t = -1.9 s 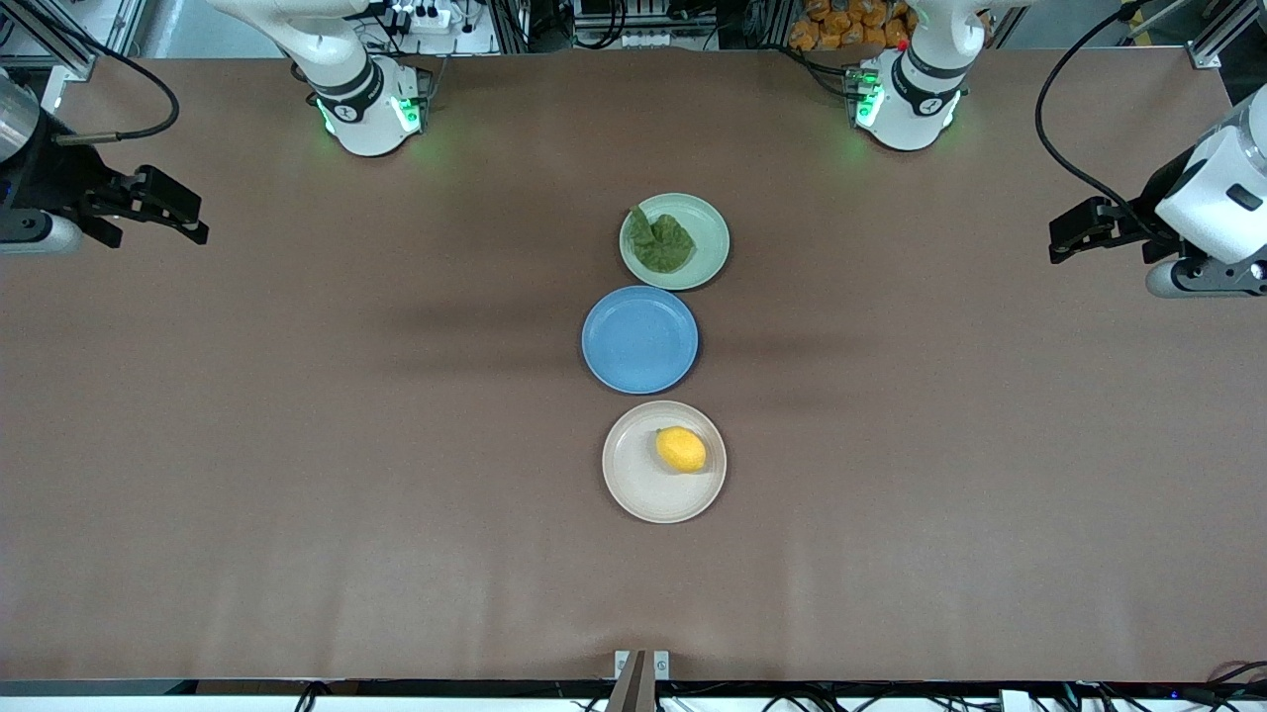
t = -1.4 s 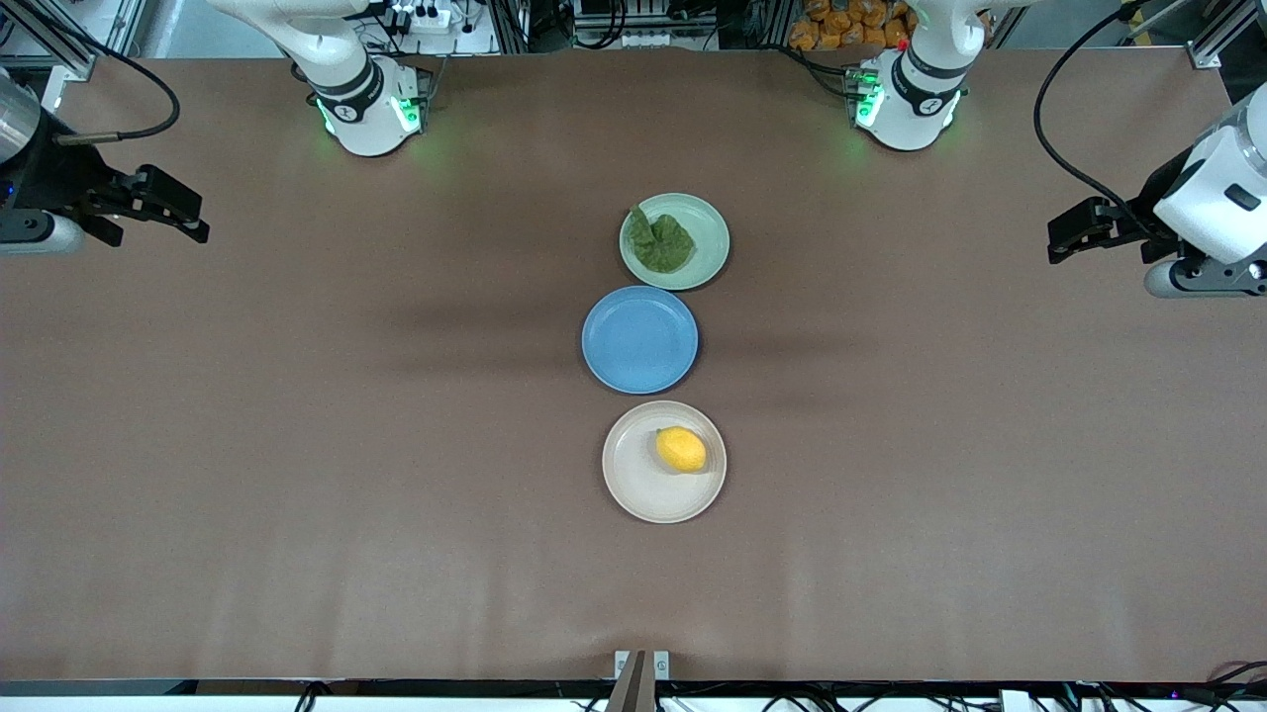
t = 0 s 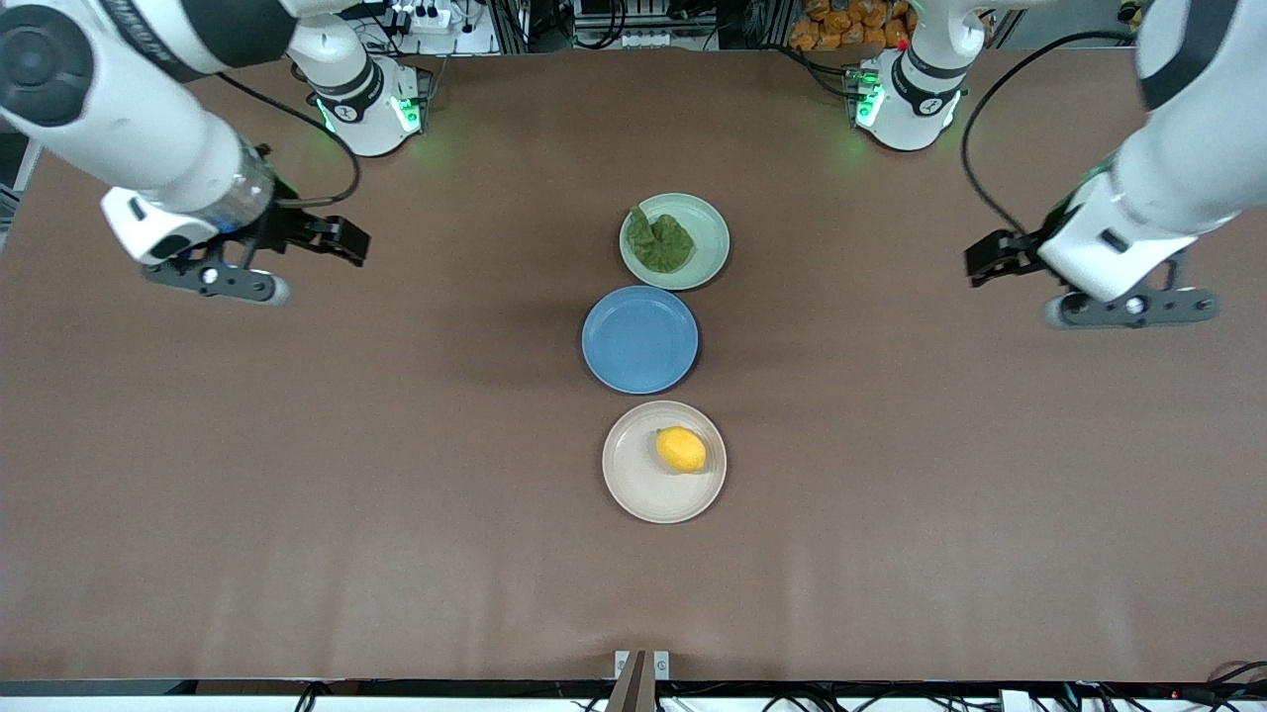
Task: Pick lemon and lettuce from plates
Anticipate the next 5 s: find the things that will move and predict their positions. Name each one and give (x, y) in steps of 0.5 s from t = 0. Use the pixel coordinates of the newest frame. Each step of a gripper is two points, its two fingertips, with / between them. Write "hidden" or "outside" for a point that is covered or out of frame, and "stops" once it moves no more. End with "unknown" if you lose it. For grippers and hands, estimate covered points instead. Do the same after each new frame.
green lettuce leaf: (659, 241) (659, 241) (659, 241) (659, 241) (659, 241) (659, 241) (659, 241) (658, 242) (659, 244) (655, 251) (636, 255)
robot's left gripper: (975, 281)/(1056, 278) (861, 339)/(932, 333) (780, 400)/(842, 392) (722, 431)/(779, 419) (684, 452)/(735, 436) (657, 456)/(706, 440) (654, 459)/(702, 444) stops
robot's right gripper: (287, 246)/(358, 258) (402, 211)/(466, 239) (482, 199)/(535, 234) (577, 204)/(621, 239) (612, 215)/(651, 247) (632, 211)/(669, 241) (632, 214)/(668, 242) (643, 228)/(659, 240) (660, 235)/(662, 236) (664, 245)/(666, 246) (647, 247)/(649, 248)

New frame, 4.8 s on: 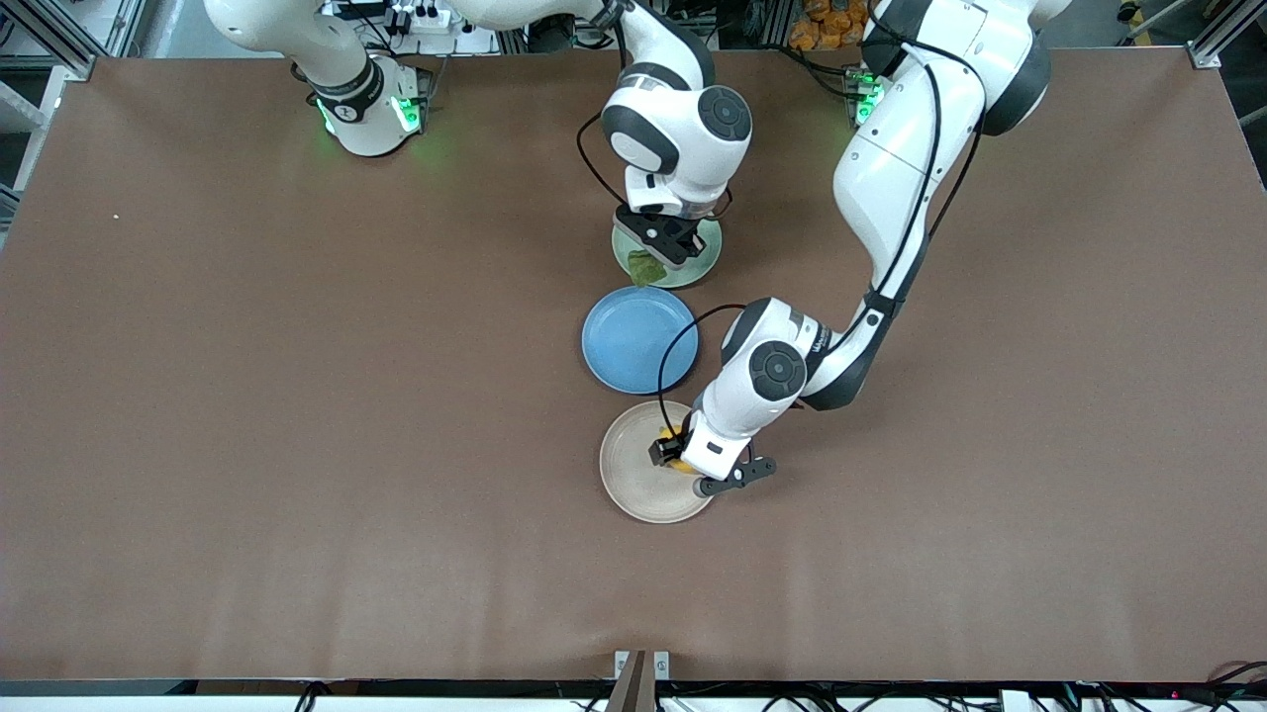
yellow lemon: (683, 449) (688, 443) (716, 432) (784, 426) (864, 433) (889, 434) (913, 435) (926, 433) stops
green lettuce leaf: (649, 259) (619, 253) (562, 287) (513, 326) (427, 373) (355, 387) (283, 401) (246, 418) (265, 403) (284, 401) (302, 409)
robot's left gripper: (659, 461)/(692, 450) (665, 455)/(699, 444) (691, 447)/(726, 434) (763, 440)/(800, 426) (841, 447)/(880, 433) (885, 445)/(925, 434) (906, 445)/(944, 435) (907, 444)/(944, 435) (903, 442)/(949, 432) (904, 444)/(957, 435) (920, 430)/(977, 421)
robot's right gripper: (656, 251)/(657, 252) (622, 237)/(623, 238) (568, 273)/(570, 274) (519, 312)/(521, 313) (428, 356)/(430, 357) (314, 366)/(316, 367) (271, 381)/(273, 382) (239, 406)/(243, 408) (259, 389)/(265, 392) (240, 382)/(268, 394) (160, 371)/(214, 388)

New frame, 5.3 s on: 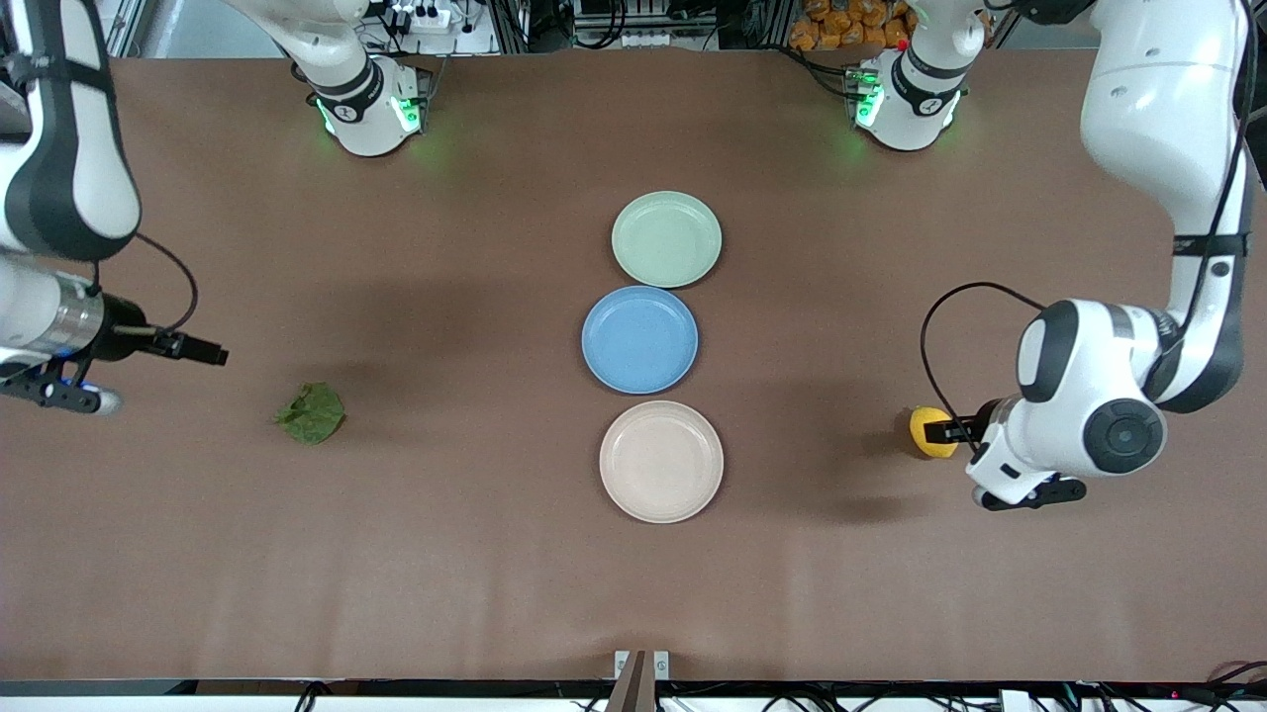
robot's left gripper: (935, 430)/(994, 421) (970, 390)/(1037, 382) (1019, 326)/(1094, 323) (1049, 274)/(1132, 271) (1024, 266)/(1106, 266) (1010, 275)/(1091, 276) (1009, 288)/(1090, 290) (1013, 294)/(1095, 296) (1018, 295)/(1101, 297) stops
robot's right gripper: (163, 345)/(220, 359) (193, 298)/(256, 305) (145, 281)/(217, 283) (111, 228)/(193, 225) (123, 223)/(206, 218) (112, 234)/(194, 230) (103, 235)/(184, 233) stops

